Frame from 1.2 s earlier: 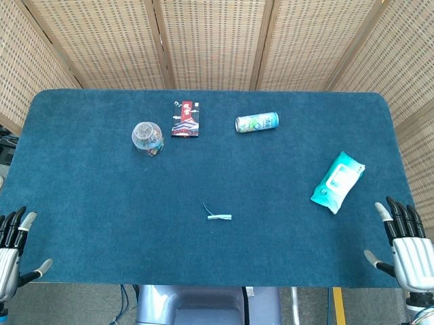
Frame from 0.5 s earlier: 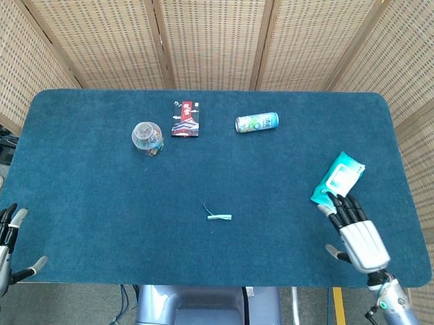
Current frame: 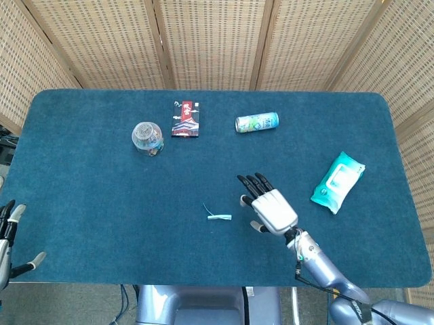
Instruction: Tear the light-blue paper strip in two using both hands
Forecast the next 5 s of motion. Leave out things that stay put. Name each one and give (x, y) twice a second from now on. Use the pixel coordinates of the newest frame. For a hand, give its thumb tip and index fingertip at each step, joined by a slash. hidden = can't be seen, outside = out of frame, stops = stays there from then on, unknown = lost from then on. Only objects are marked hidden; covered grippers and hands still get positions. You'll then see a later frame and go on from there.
light-blue paper strip: (220, 217) (220, 217) (220, 217) (220, 217) (217, 215) (209, 203) (205, 195) (210, 186) (212, 187) (215, 185) (217, 184)
thin curled light-blue paper piece: (210, 212) (210, 212) (210, 212) (209, 213) (205, 215) (196, 202) (191, 194) (197, 184) (199, 186) (201, 183) (201, 182)
left robot hand: (45, 253)/(24, 205) (44, 252)/(24, 204) (45, 252)/(26, 204) (45, 252)/(27, 204) (53, 245)/(39, 197) (90, 207)/(88, 170) (159, 185)/(160, 169) (178, 190)/(180, 176) (192, 187)/(192, 178) (196, 184)/(195, 179) (197, 183)/(195, 181)
right robot hand: (252, 222)/(242, 204) (228, 219)/(221, 205) (224, 219)/(218, 210) (224, 219)/(220, 214) (222, 215)/(219, 211) (216, 203)/(212, 199) (212, 194)/(209, 190) (217, 186)/(214, 181) (219, 186)/(216, 181) (222, 184)/(219, 179) (224, 183)/(221, 178)

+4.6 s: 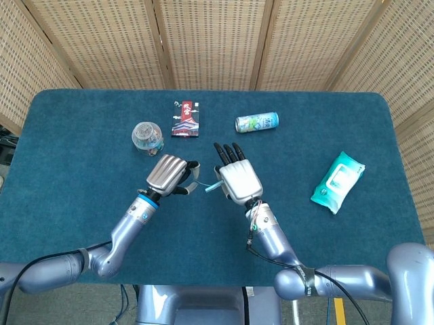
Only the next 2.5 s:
light-blue paper strip: (216, 186) (218, 183) (229, 179) (231, 182) (223, 192) (222, 193)
thin curled light-blue paper piece: (201, 183) (201, 182) (159, 163) (131, 157) (128, 166) (128, 167)
left robot hand: (197, 183)/(196, 179) (197, 183)/(195, 181) (156, 168)/(153, 167) (122, 167)/(121, 149) (91, 179)/(88, 134) (66, 181)/(54, 133)
right robot hand: (222, 184)/(220, 179) (224, 183)/(222, 178) (236, 179)/(233, 174) (245, 180)/(239, 160) (260, 181)/(250, 137) (278, 172)/(269, 127)

